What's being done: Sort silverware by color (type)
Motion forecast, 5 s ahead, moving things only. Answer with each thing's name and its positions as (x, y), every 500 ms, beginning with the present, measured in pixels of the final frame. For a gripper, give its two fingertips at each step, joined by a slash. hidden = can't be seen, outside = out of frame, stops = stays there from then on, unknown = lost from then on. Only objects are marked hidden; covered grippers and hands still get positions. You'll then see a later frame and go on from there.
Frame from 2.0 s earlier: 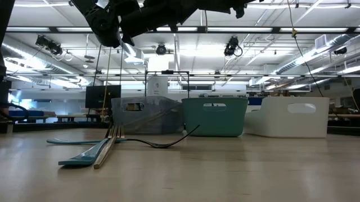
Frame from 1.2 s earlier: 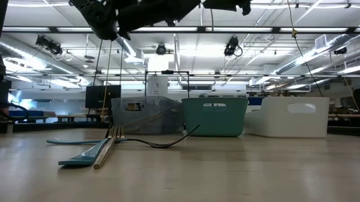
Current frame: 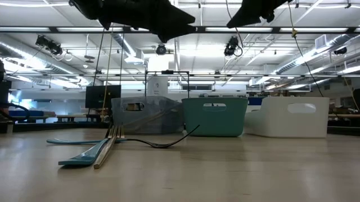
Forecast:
white-handled fork: (234, 24) (237, 30) (245, 46) (253, 62) (261, 79) (272, 91) (286, 95) (289, 96) (289, 96) (290, 102) (291, 110)
robot's left gripper: (195, 29)/(195, 20) (192, 40)/(191, 31) (180, 37)/(179, 30) (163, 37)/(162, 31) (155, 41)/(152, 37) (153, 43)/(150, 39) (153, 43)/(151, 39) (153, 43)/(151, 39) (153, 43)/(151, 39) (153, 43)/(151, 39) (148, 49)/(144, 44)
robot's right gripper: (228, 26)/(228, 26) (234, 37)/(235, 37) (239, 45)/(240, 46) (249, 69)/(250, 69) (259, 87)/(260, 87) (272, 103)/(273, 103) (279, 111)/(280, 111) (281, 117)/(282, 117) (281, 119)/(282, 119) (281, 120)/(284, 120) (273, 112)/(276, 112)

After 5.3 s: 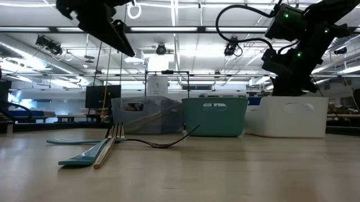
robot's left gripper: (133, 55)/(126, 51) (133, 59)/(122, 55) (133, 52)/(117, 45) (140, 69)/(123, 66) (126, 81)/(96, 77) (123, 79)/(98, 74) (136, 64)/(115, 57) (136, 61)/(117, 53) (128, 93)/(106, 90) (124, 112)/(94, 111) (115, 129)/(83, 129)
robot's right gripper: (270, 109)/(273, 110) (258, 99)/(261, 100) (248, 71)/(251, 73) (235, 51)/(236, 53) (218, 50)/(219, 53) (208, 46)/(210, 51) (203, 37)/(204, 42) (205, 34)/(206, 39) (212, 28)/(213, 33) (221, 33)/(222, 37) (221, 38)/(223, 42)

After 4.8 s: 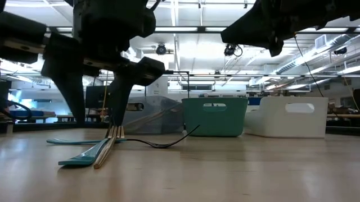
gold fork: (110, 145) (110, 145) (110, 145) (110, 145) (110, 146) (111, 146) (113, 145) (115, 143) stops
robot's left gripper: (117, 125)/(83, 124) (120, 127)/(93, 128) (124, 137)/(97, 139) (122, 141)/(95, 143) (117, 141)/(101, 142) (112, 141)/(106, 141) (117, 140)/(113, 140) (118, 134)/(115, 134) (122, 134)/(108, 135) (126, 138)/(109, 140) (125, 146)/(108, 149)

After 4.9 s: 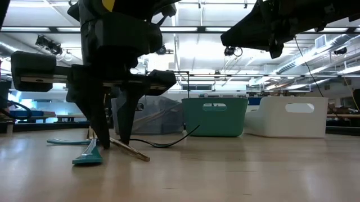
gold fork: (116, 143) (116, 143) (114, 143) (115, 134) (115, 122) (120, 107) (123, 95) (122, 80) (122, 61) (138, 63) (153, 65)
robot's left gripper: (125, 146)/(109, 148) (120, 147)/(109, 149) (114, 149)/(110, 149) (116, 137)/(113, 137) (116, 124)/(112, 125) (117, 112)/(114, 113) (126, 93)/(124, 94) (121, 90)/(118, 90) (125, 64)/(123, 65) (134, 58)/(132, 59) (146, 64)/(146, 64)

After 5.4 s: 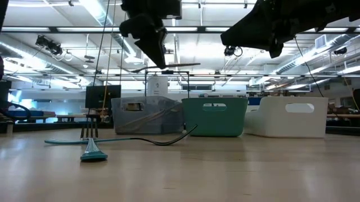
gold fork: (165, 67) (179, 65) (184, 69) (183, 79) (180, 86) (171, 89) (163, 93) (158, 100) (155, 109) (153, 117) (153, 117)
robot's left gripper: (164, 67)/(163, 68) (176, 69)/(176, 69) (179, 75)/(179, 75) (182, 82)/(183, 83) (174, 86)/(175, 86) (168, 90)/(169, 90) (162, 95)/(163, 95) (153, 100)/(154, 100) (152, 103)/(152, 103) (149, 106)/(151, 106) (150, 102)/(155, 101)

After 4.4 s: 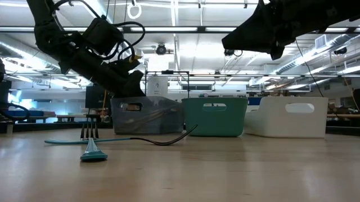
robot's left gripper: (149, 106)/(151, 106) (149, 105)/(153, 104) (152, 85)/(156, 83) (148, 78)/(151, 76) (138, 80)/(139, 79) (132, 85)/(131, 84) (122, 66)/(119, 64) (112, 73)/(108, 71) stops
robot's right gripper: (222, 43)/(224, 47) (222, 43)/(224, 47) (222, 43)/(224, 47) (221, 41)/(223, 45) (206, 33)/(207, 37) (197, 40)/(199, 44) (147, 46)/(150, 50) (125, 43)/(129, 48) (88, 62)/(94, 67) (104, 92)/(112, 96) (113, 106)/(122, 108)

